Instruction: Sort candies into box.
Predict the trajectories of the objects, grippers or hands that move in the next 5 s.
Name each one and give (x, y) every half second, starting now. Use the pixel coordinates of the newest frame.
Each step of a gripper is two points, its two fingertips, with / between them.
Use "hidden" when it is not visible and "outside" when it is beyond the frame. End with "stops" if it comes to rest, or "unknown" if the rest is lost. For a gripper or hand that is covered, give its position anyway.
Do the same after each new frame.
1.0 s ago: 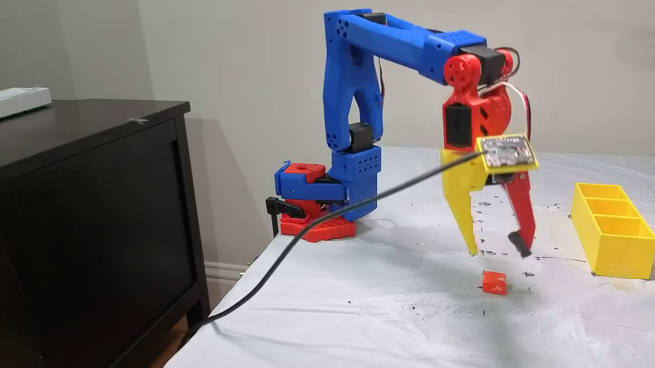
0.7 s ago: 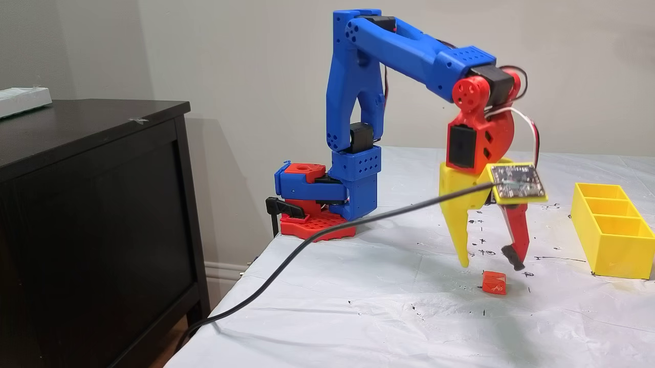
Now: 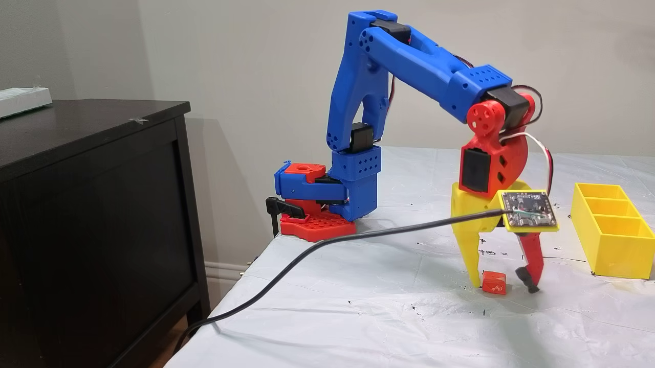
red wrapped candy: (494, 283) (501, 275) (508, 267) (515, 259) (555, 240) (596, 221) (620, 210) hidden hidden hidden hidden
yellow and red gripper: (477, 287)/(532, 291) (485, 280)/(532, 284) (494, 273)/(531, 276) (503, 266)/(530, 268) (543, 247)/(571, 247) (584, 228)/(613, 227) (607, 219)/(640, 213) (603, 223)/(648, 208) (580, 224)/(624, 206) (529, 218)/(555, 208) (477, 213)/(486, 209)

